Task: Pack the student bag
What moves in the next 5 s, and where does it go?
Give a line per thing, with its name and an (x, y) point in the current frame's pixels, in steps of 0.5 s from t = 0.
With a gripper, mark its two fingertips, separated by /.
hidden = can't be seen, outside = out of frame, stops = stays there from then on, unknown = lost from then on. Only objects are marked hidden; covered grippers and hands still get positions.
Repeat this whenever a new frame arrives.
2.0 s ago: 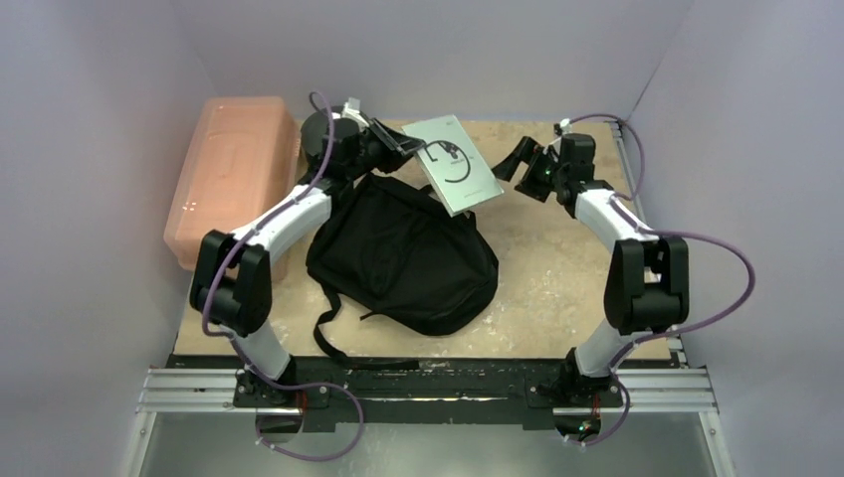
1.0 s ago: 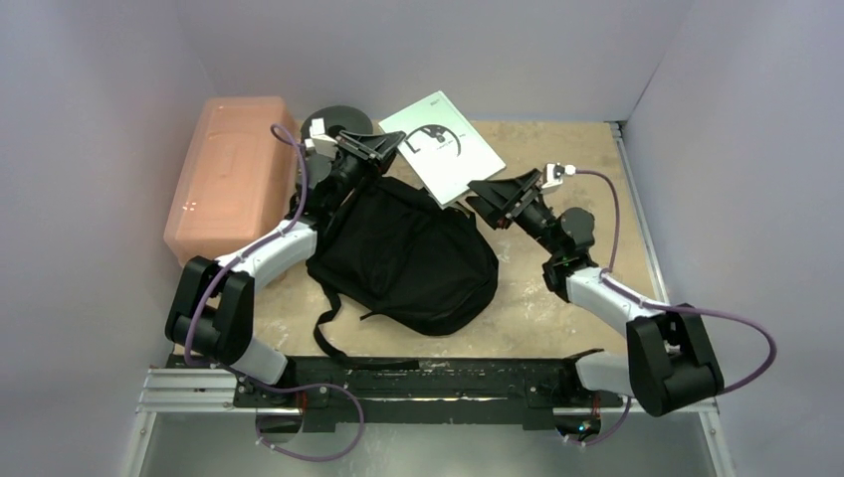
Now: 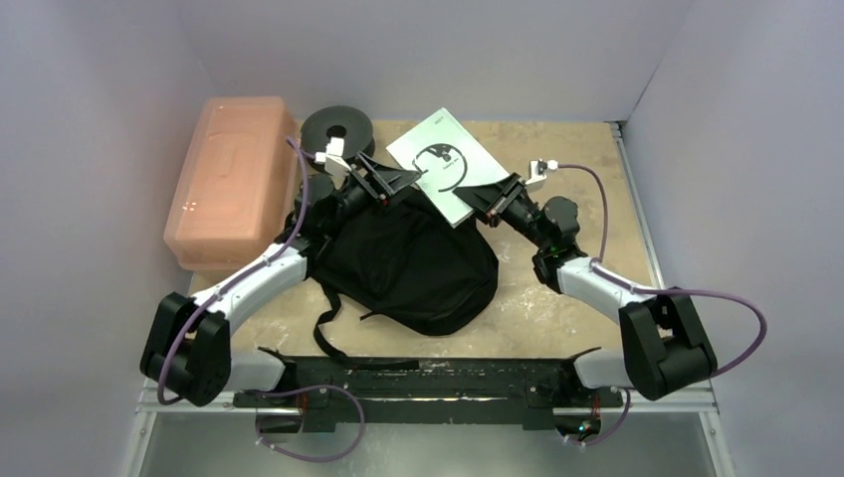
pale green book: (448, 167) (526, 159) (538, 168) (546, 173) (544, 175) (539, 178) (520, 189) (517, 211) (468, 258) (457, 251) (433, 246)
robot's left gripper: (410, 188)/(417, 175) (415, 255)/(435, 266) (450, 281)/(463, 302) (455, 289)/(466, 313) (455, 291)/(457, 295) (434, 239)/(434, 239) (428, 243)/(428, 243) (421, 236)/(421, 236) (421, 235)/(421, 235) (424, 239)/(424, 239) (428, 241)/(428, 241)
robot's right gripper: (457, 189)/(457, 192) (517, 185)/(521, 187) (536, 197)/(541, 199) (536, 199)/(541, 201) (535, 200)/(540, 202) (532, 201)/(536, 203) (512, 211)/(518, 213) (521, 231)/(526, 231) (478, 271)/(481, 274) (470, 265)/(472, 268) (433, 257)/(435, 260)

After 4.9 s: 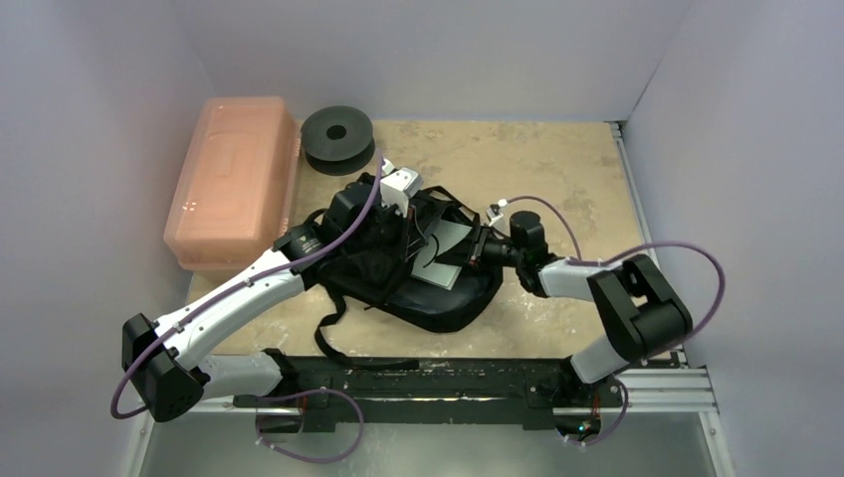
pale green book: (435, 248) (416, 237) (415, 242) hidden hidden hidden hidden hidden hidden hidden hidden
robot's left gripper: (428, 241)/(428, 241) (429, 240)/(429, 240) (429, 241)/(429, 241) (429, 241)/(429, 241) (429, 241)/(429, 241) (432, 244)/(432, 244) (405, 244)/(429, 252) (344, 274)/(375, 268) (357, 297)/(378, 282) (370, 285)/(373, 282) (371, 282)/(372, 281)
robot's right gripper: (437, 259)/(439, 263) (418, 240)/(421, 246) (425, 253)/(439, 263) (429, 257)/(432, 259) (415, 250)/(420, 253) (444, 258)/(456, 258) (455, 260)/(465, 260) (462, 212)/(474, 213) (476, 232)/(502, 230) (414, 267)/(432, 244) (376, 332)/(379, 306)

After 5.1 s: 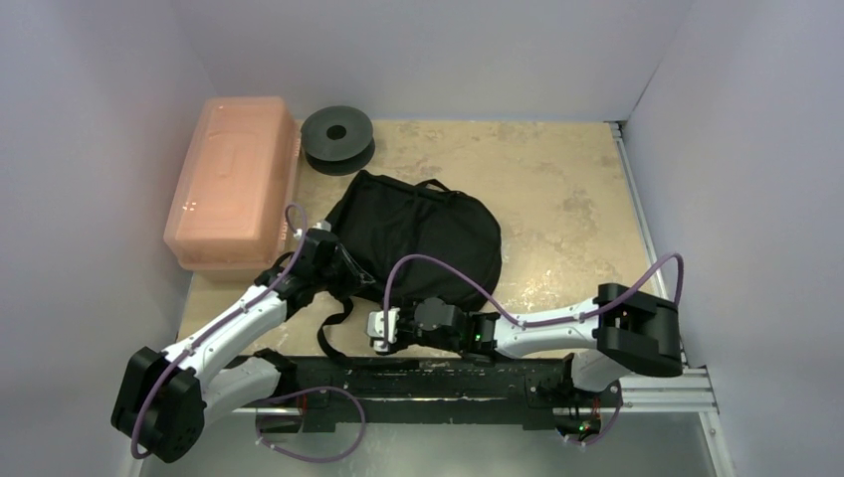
black backpack: (413, 249) (412, 248) (410, 245) (407, 249) (403, 257) (397, 270) (403, 274) (410, 275) (410, 275) (409, 275) (402, 271)
robot's left gripper: (370, 282)/(372, 281) (370, 281)/(371, 280) (362, 278)/(362, 278) (352, 272)/(352, 272) (352, 274)/(352, 274) (350, 272)/(350, 272) (355, 277)/(374, 269) (344, 265)/(366, 261) (373, 310)/(385, 311) (360, 306)/(378, 306) (363, 319)/(380, 317)
robot's right gripper: (374, 330)/(377, 306) (380, 309)/(381, 304) (405, 321)/(405, 321) (453, 306)/(453, 306) (427, 321)/(427, 321) (348, 293)/(348, 293) (390, 294)/(411, 267) (453, 296)/(480, 300) (462, 272)/(462, 272) (466, 274)/(491, 279) (470, 301)/(470, 301)

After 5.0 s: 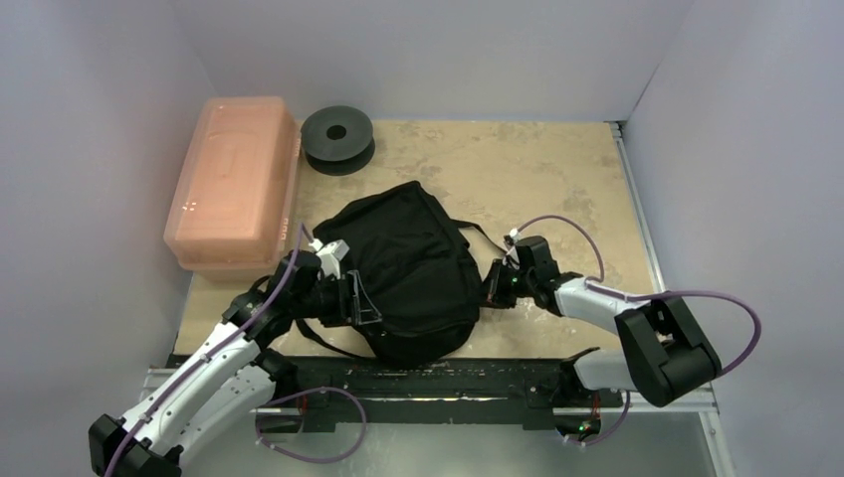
black backpack: (402, 271) (408, 266) (409, 266) (412, 266) (421, 265) (431, 264) (438, 265) (439, 265) (436, 264) (428, 258) (428, 260)
robot's left gripper: (363, 319)/(380, 317) (383, 320)/(392, 318) (391, 323)/(393, 323) (402, 321)/(402, 321) (404, 323)/(404, 323) (375, 308)/(375, 308) (387, 305)/(395, 305) (402, 318)/(412, 317) (428, 324)/(438, 326) (441, 314)/(452, 319) (410, 314)/(424, 321)
robot's right gripper: (470, 301)/(470, 301) (479, 280)/(479, 280) (477, 271)/(486, 276) (482, 285)/(503, 296) (467, 306)/(468, 308) (500, 291)/(500, 291) (492, 281)/(508, 291) (499, 308)/(515, 319) (482, 312)/(496, 325) (481, 289)/(481, 289) (479, 262)/(491, 272)

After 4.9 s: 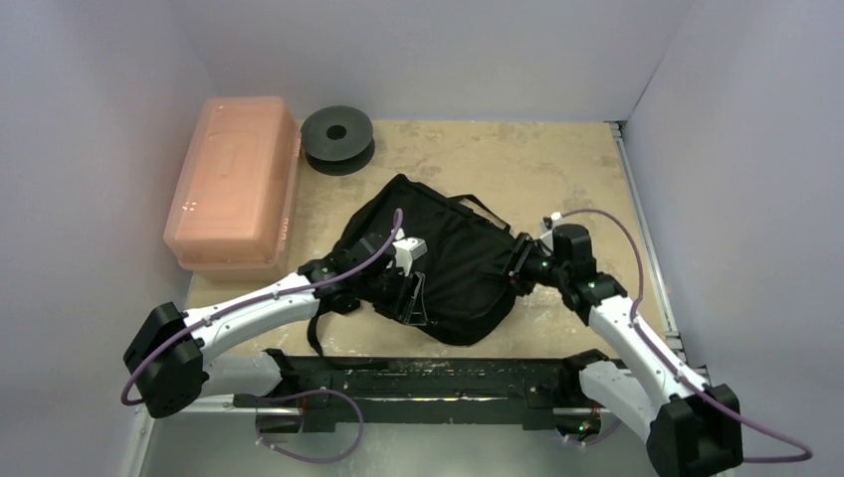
robot's left gripper: (411, 314)/(426, 321) (397, 302)/(413, 304) (398, 304)/(413, 305) (413, 299)/(429, 295) (407, 277)/(423, 273) (400, 283)/(412, 281) (398, 301)/(409, 297) (410, 306)/(418, 301) (416, 311)/(425, 307) (420, 310)/(427, 308) (396, 298)/(396, 298)
robot's right gripper: (478, 269)/(486, 279) (453, 266)/(474, 254) (442, 276)/(473, 248) (468, 273)/(502, 255) (430, 320)/(437, 293) (438, 325)/(436, 309) (435, 322)/(433, 307) (437, 316)/(437, 316) stops

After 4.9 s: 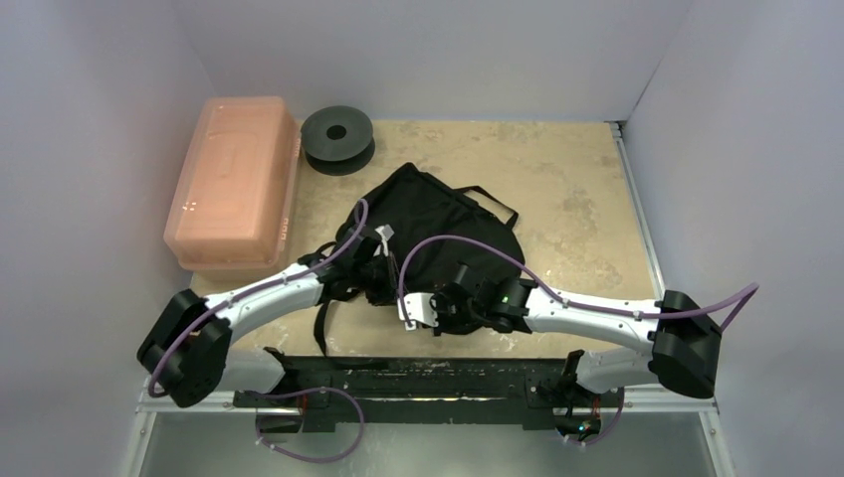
robot's left gripper: (412, 302)/(412, 302) (378, 290)/(378, 290) (352, 283)/(352, 283) (350, 279)/(377, 275) (380, 271)/(405, 269) (411, 264)/(434, 261) (443, 236)/(463, 229) (448, 222)/(468, 213) (444, 223)/(465, 215) (450, 216)/(471, 209) (425, 224)/(446, 222)
robot's right gripper: (436, 319)/(436, 319) (431, 319)/(431, 316) (444, 253)/(473, 226) (481, 236)/(503, 235) (476, 232)/(488, 228) (487, 229)/(487, 229) (494, 237)/(494, 237) (494, 246)/(494, 246) (491, 256)/(491, 256) (489, 293)/(489, 293) (475, 303)/(481, 302)

